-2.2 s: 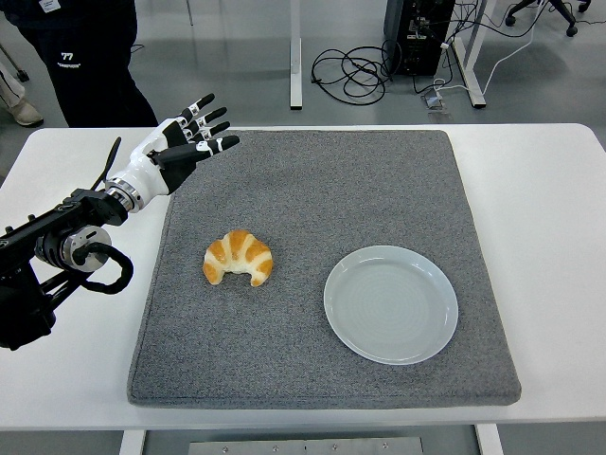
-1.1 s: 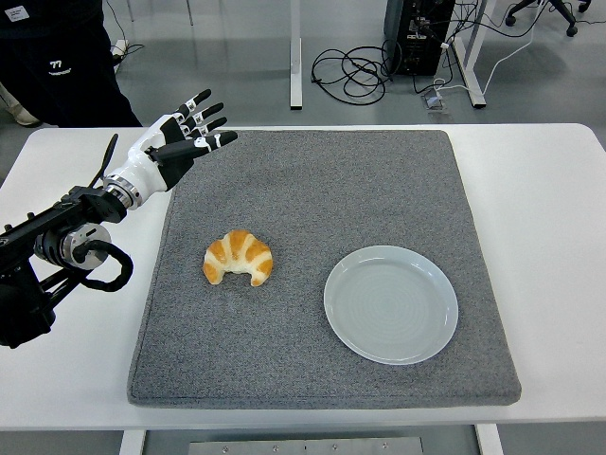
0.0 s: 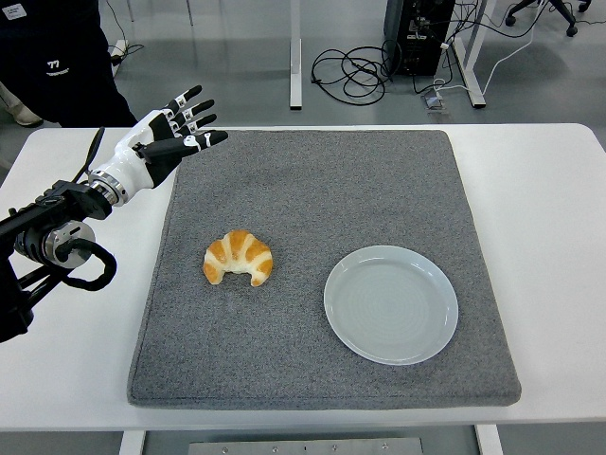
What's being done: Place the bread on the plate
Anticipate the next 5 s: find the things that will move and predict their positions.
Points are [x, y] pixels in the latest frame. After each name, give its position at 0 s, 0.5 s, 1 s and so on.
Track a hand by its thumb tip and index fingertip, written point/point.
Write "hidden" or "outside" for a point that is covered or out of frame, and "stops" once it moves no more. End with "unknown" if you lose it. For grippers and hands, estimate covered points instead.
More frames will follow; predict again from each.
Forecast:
croissant bread: [238, 257] [238, 257] [238, 257] [238, 257] [238, 257] [238, 257] [238, 257] [239, 257] [241, 255] [240, 249] [236, 241]
white and black robot hand: [226, 135]/[201, 88] [228, 170]/[216, 95] [216, 215]/[221, 130] [210, 252]/[231, 164] [221, 271]/[252, 184] [234, 276]/[260, 189] [230, 277]/[251, 193] [238, 275]/[258, 193] [248, 274]/[265, 197] [252, 266]/[270, 221] [247, 254]/[264, 223]

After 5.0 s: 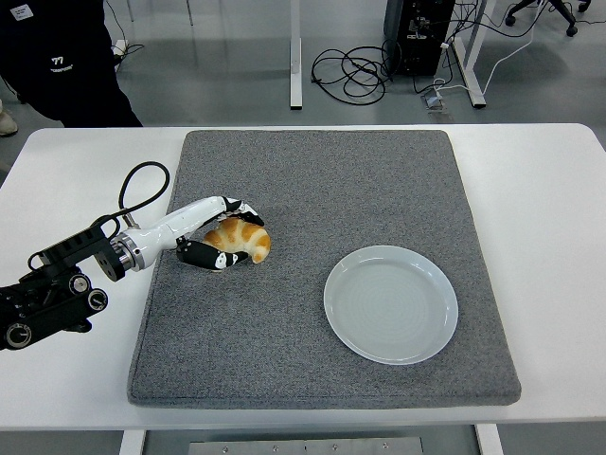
croissant bread: [237, 242] [224, 216] [235, 181] [286, 166] [364, 197] [408, 247] [396, 281] [387, 299] [386, 298] [386, 298] [384, 293]
white and black robot hand: [247, 255]/[264, 224] [235, 228]/[250, 197] [245, 194]/[263, 163] [294, 183]/[317, 153] [370, 216]/[399, 188] [413, 265]/[446, 241] [402, 298]/[434, 275] [393, 316]/[423, 293] [393, 315]/[421, 292] [393, 315]/[420, 290] [390, 313]/[425, 270]

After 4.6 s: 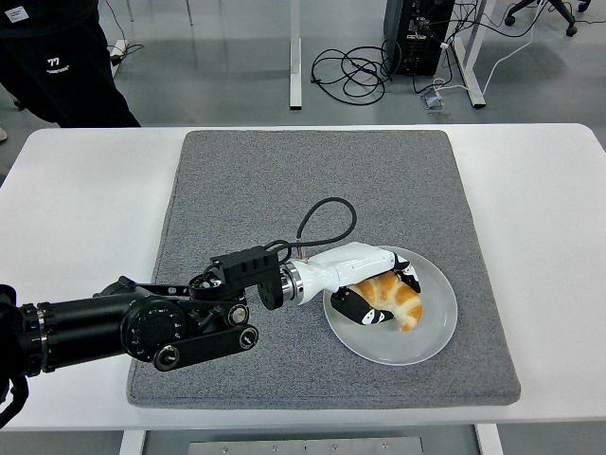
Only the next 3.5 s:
white and black robot hand: [393, 316]/[419, 291] [389, 313]/[426, 265] [383, 318]/[422, 263] [370, 264]/[390, 196] [350, 210]/[348, 135] [302, 166]/[274, 104] [263, 152]/[236, 99] [250, 158]/[221, 100]

